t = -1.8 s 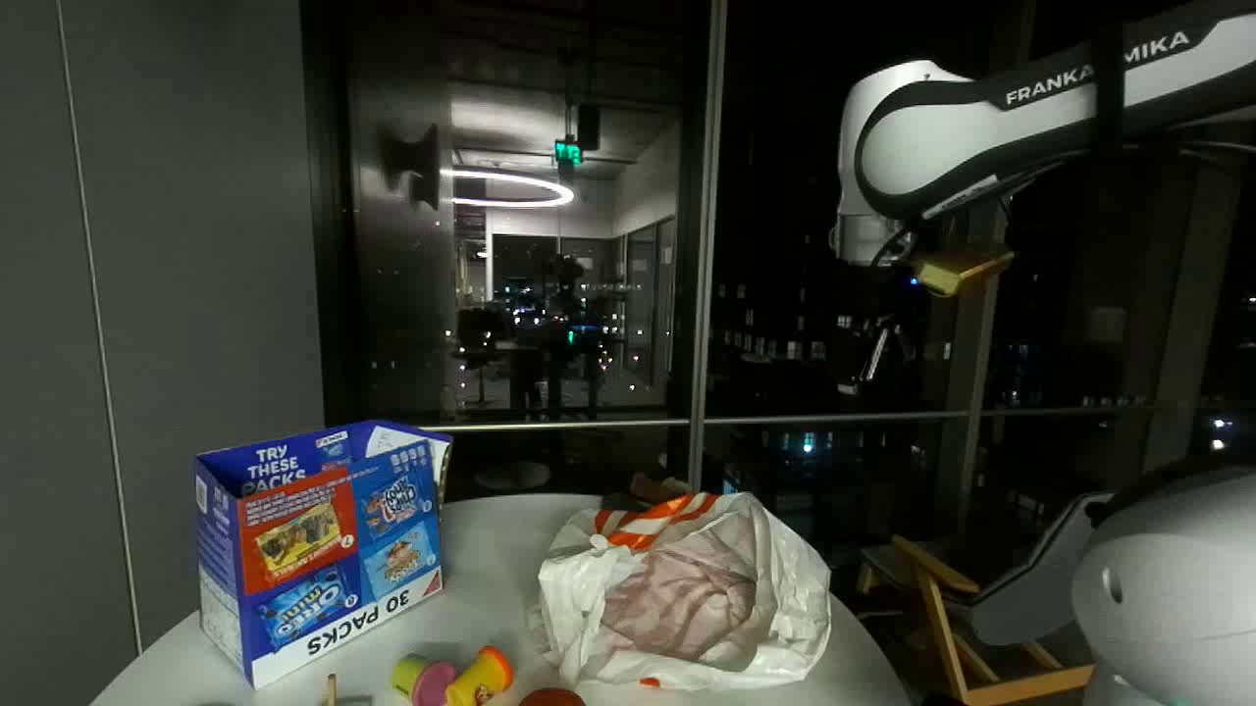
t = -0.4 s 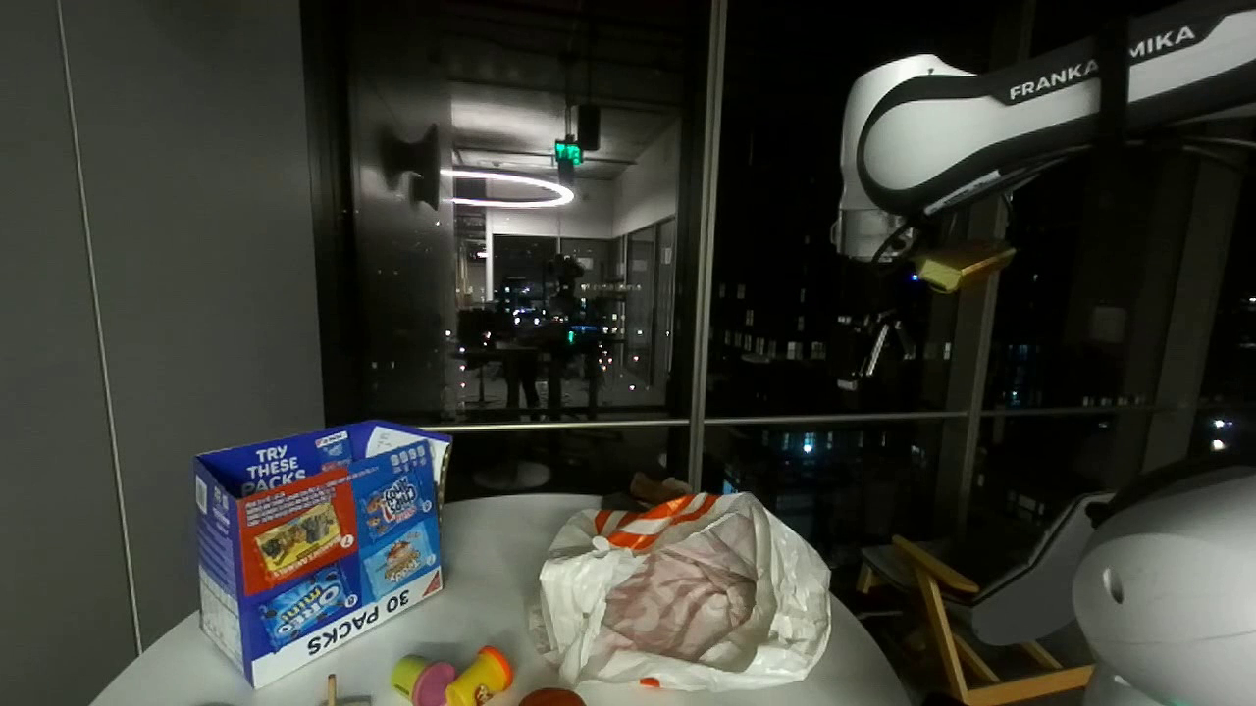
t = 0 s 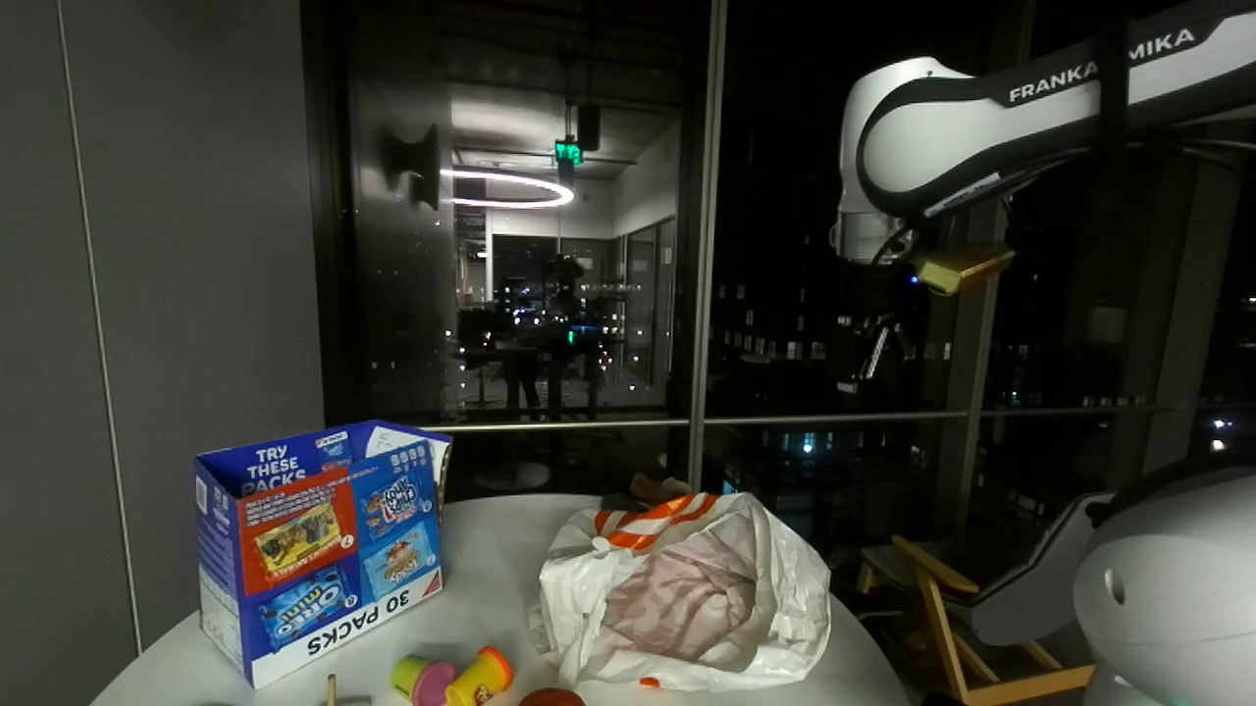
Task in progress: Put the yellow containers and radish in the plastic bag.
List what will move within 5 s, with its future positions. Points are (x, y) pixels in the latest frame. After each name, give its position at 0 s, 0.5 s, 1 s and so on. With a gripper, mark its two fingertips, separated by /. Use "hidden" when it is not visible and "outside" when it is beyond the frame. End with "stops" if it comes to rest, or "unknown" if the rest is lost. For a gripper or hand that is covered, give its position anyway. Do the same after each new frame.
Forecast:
gripper: (888, 384)/(853, 408) (810, 474)/(780, 506) (688, 587)/(665, 675) (524, 675)/outside (485, 662)/outside (474, 667)/outside (424, 609)/outside (411, 615)/(364, 702) (405, 620)/(351, 703) (424, 631)/outside (427, 639)/outside

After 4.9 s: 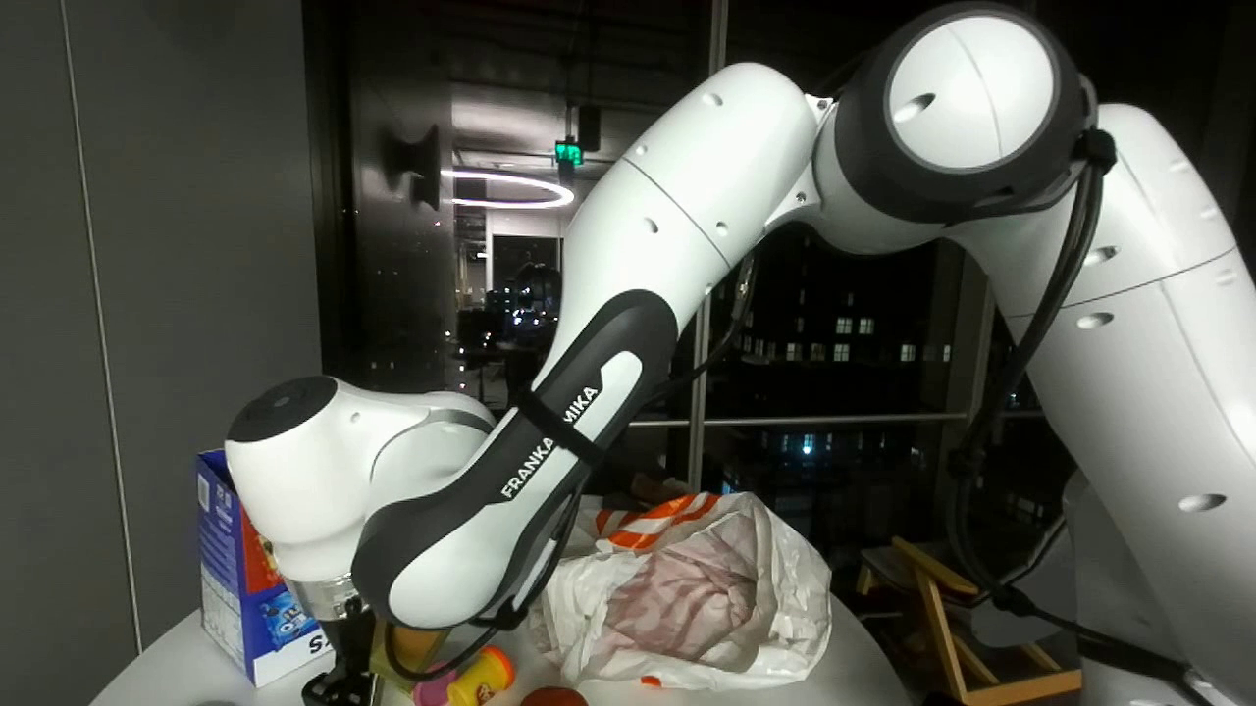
yellow container with pink lid: (424, 681) (424, 681) (424, 681) (424, 681) (424, 681) (424, 681) (428, 666) (430, 625) (470, 515) (595, 504) (692, 567)
gripper: (426, 639)/outside (431, 646)/outside (443, 646)/outside (431, 663)/outside (435, 655)/outside (448, 625)/(386, 696) (469, 657)/(428, 695) (449, 625)/(415, 652) (481, 492)/(447, 509) (626, 497)/(595, 513) (735, 569)/(703, 586)

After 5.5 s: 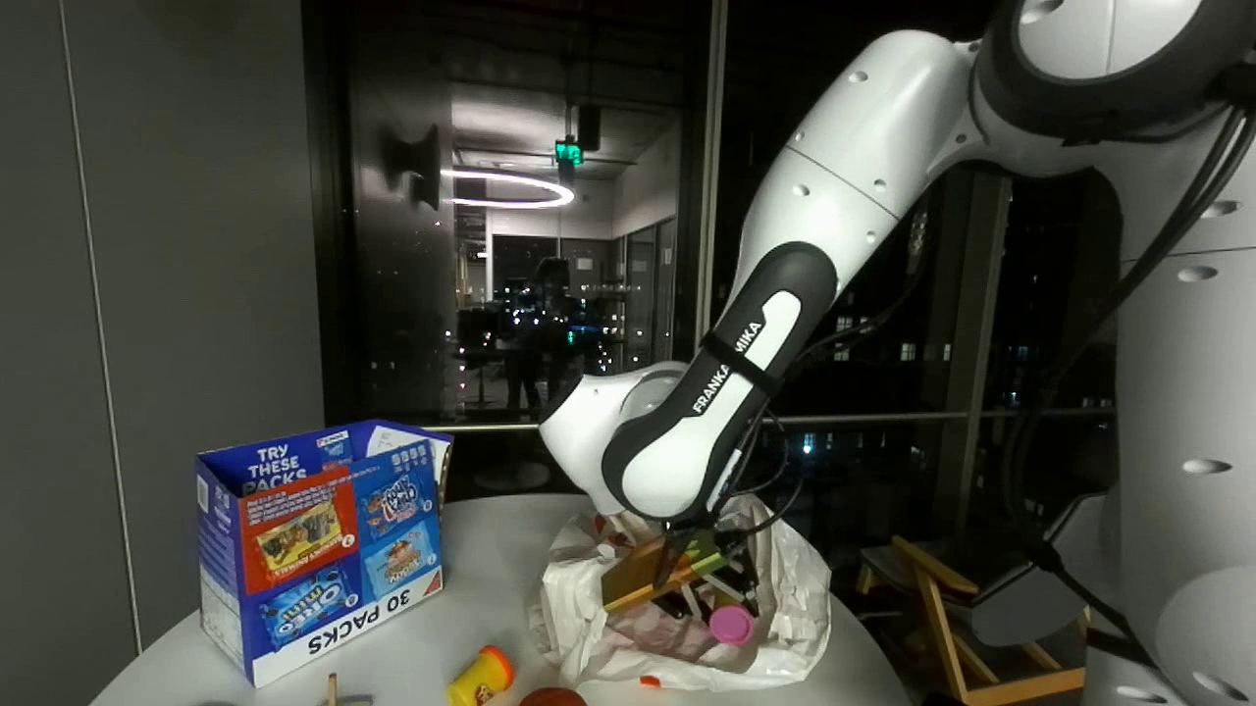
yellow container with pink lid: (726, 618) (743, 644) stops
yellow container with orange lid: (481, 679) (481, 679) (481, 679) (481, 679) (481, 679) (481, 679) (481, 679) (481, 679) (479, 672) (477, 660) (474, 648)
gripper: (752, 607)/(718, 622) (745, 548)/(683, 570) (681, 476)/(606, 491) (550, 554)/(465, 570) (485, 633)/(382, 658) (483, 626)/(384, 646) (495, 643)/(409, 638) (506, 699)/(430, 682) (501, 693)/(433, 664) outside/(458, 693) (488, 699)/(457, 687)

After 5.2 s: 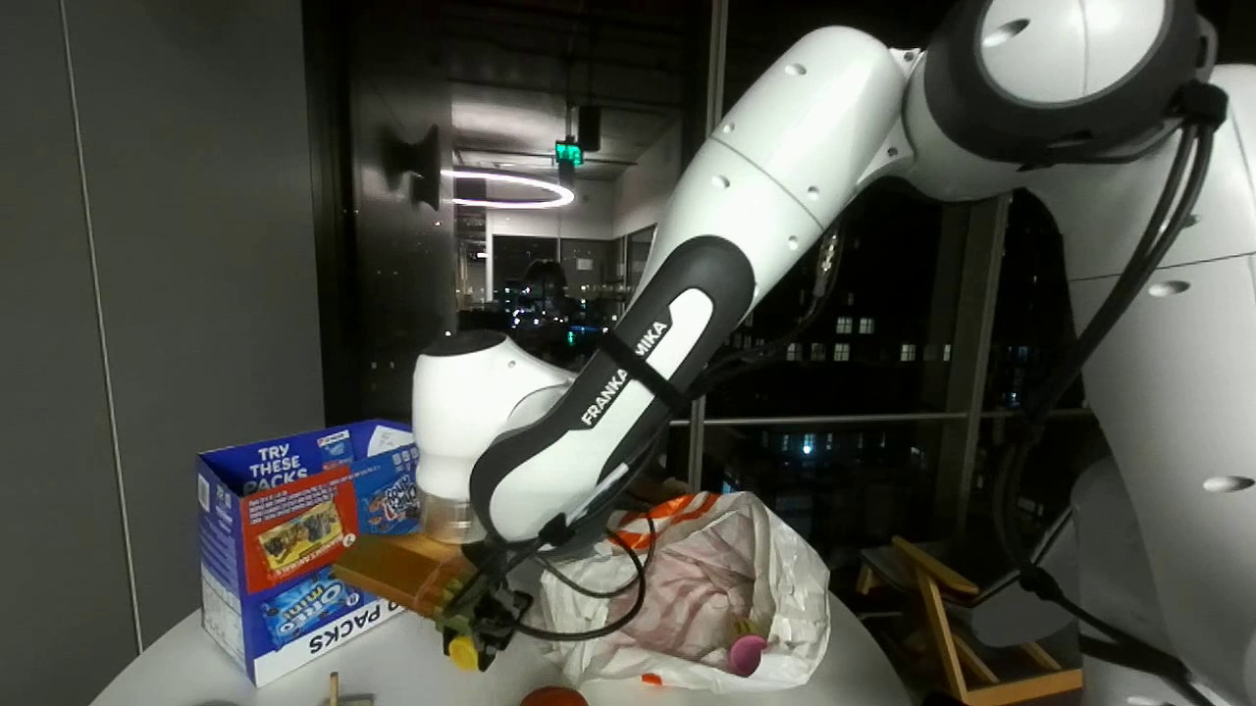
yellow container with orange lid: (473, 643) (569, 542) (661, 494) (695, 593) (706, 612) (708, 620) stops
gripper: (485, 659)/(454, 646) (556, 529)/(530, 514) (669, 507)/(644, 494) (712, 608)/(683, 599) (723, 619)/(691, 608) (715, 593)/(655, 570) (687, 566)/(611, 544) (681, 607)/(591, 599) (654, 665)/(559, 690) outside outside

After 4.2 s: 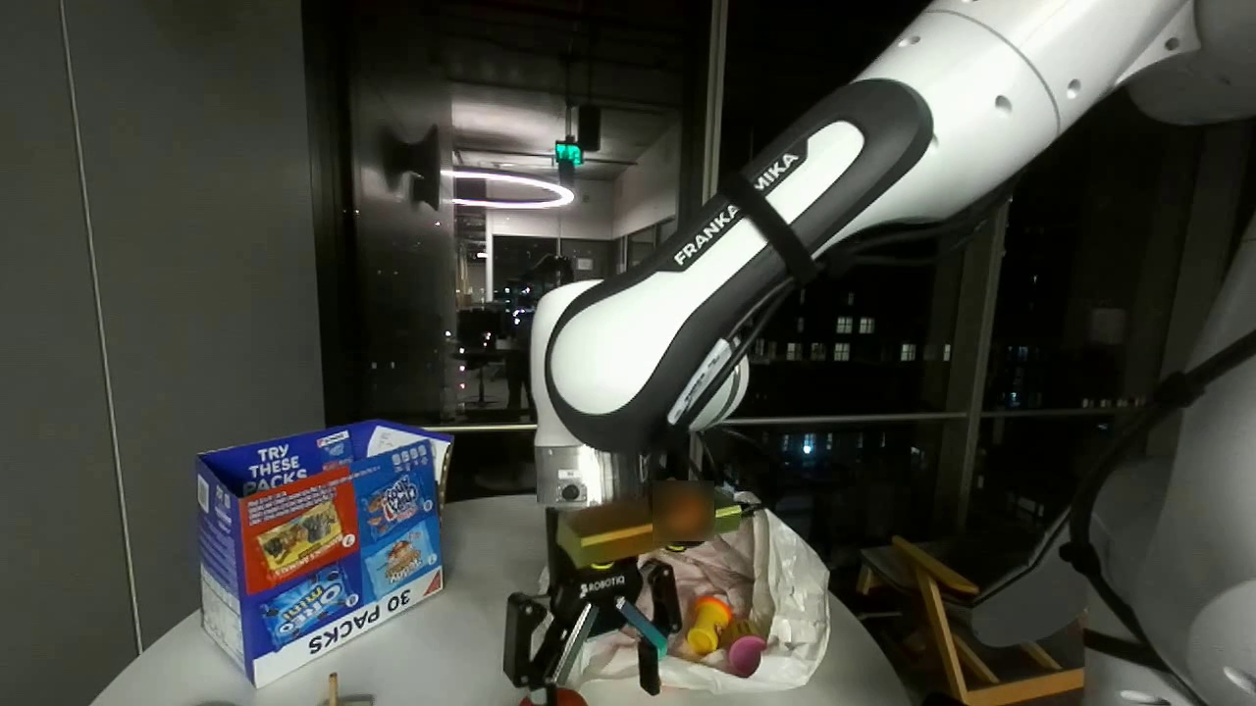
plush radish with green leaves: (552, 704) (552, 704) (545, 704) (535, 704) (547, 701) (601, 672) (653, 619) (674, 622) (662, 631) (648, 619) (647, 626)
gripper: (647, 687)/outside outside outside outside outside (647, 667)/(644, 680) (710, 582)/(702, 592) (746, 610)/(735, 619) (718, 630)/(706, 637) (696, 604)/(684, 609) (718, 606)/(673, 625)

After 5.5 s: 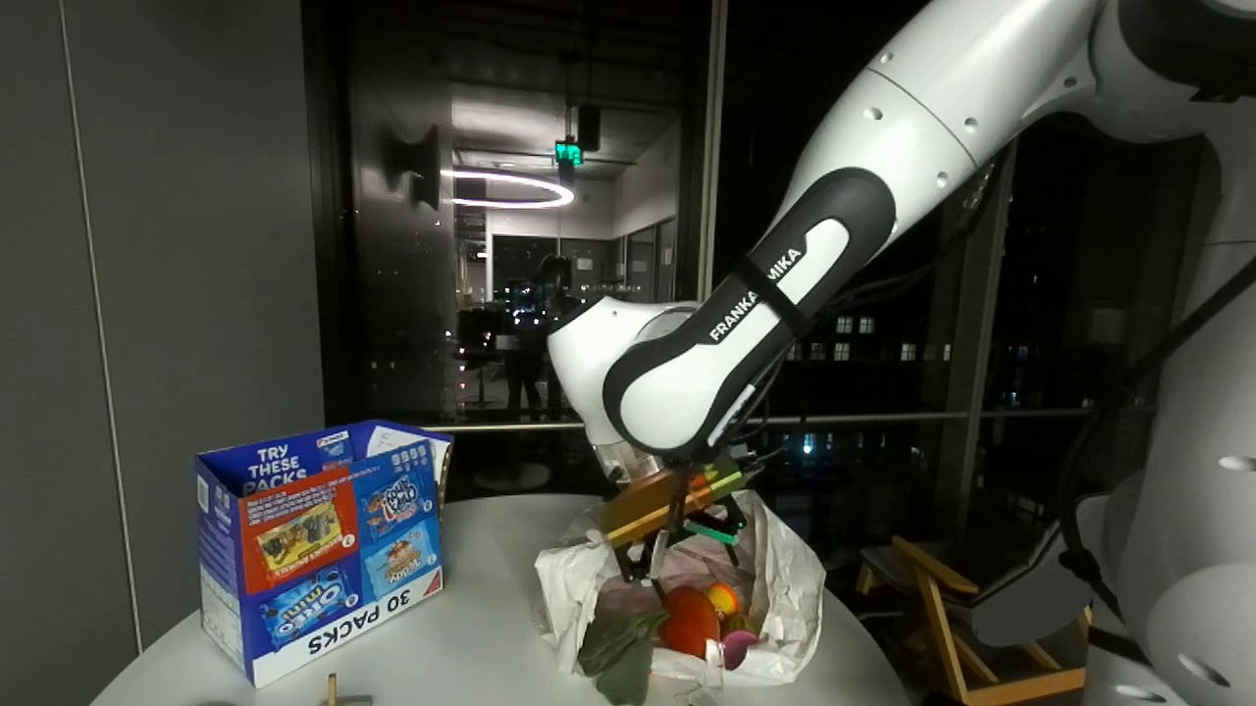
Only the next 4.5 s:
gripper: (731, 559)/(666, 591) (746, 568)/(675, 604) (744, 571)/(673, 605) (772, 575)/(704, 593) (840, 586)/(772, 596) (857, 606)/(804, 614) (830, 604)/(814, 606) (815, 599)/(811, 599) (798, 606)/(796, 606) (795, 585)/(792, 585)

